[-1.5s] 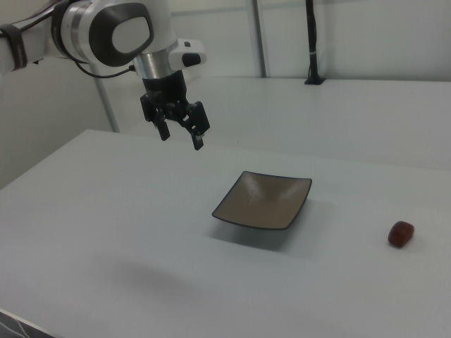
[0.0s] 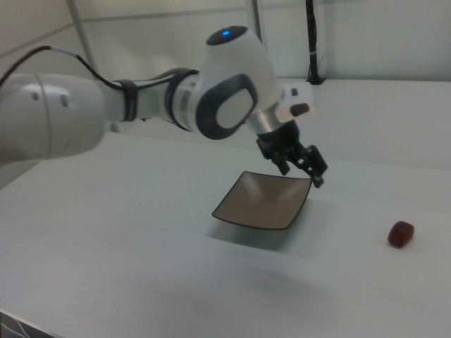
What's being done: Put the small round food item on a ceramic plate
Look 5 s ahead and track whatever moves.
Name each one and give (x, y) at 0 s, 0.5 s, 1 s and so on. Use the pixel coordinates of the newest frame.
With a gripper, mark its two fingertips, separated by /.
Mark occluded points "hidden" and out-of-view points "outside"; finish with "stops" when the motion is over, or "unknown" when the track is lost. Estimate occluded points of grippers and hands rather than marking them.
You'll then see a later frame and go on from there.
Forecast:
small reddish-brown food item: (401, 234) (401, 234) (401, 234) (401, 234) (401, 234) (401, 234) (367, 210) (317, 184) (286, 181) (281, 195) (276, 210)
gripper: (320, 184)/(290, 174) (370, 208)/(338, 196) (398, 223)/(366, 211) (412, 234)/(379, 222) (409, 239)/(391, 233) (404, 237)/(400, 236) (382, 222)/(377, 221) (315, 184)/(310, 183) (282, 189)/(276, 188) (283, 209)/(269, 205) (289, 204)/(263, 198)

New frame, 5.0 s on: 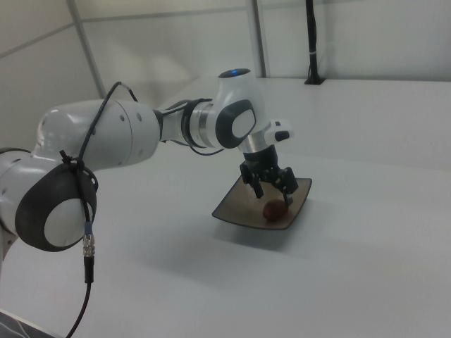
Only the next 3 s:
gripper: (289, 204)/(263, 198) (272, 186)/(245, 181) (234, 175)/(205, 174) (193, 169)/(163, 167) (187, 161)/(157, 157) stops

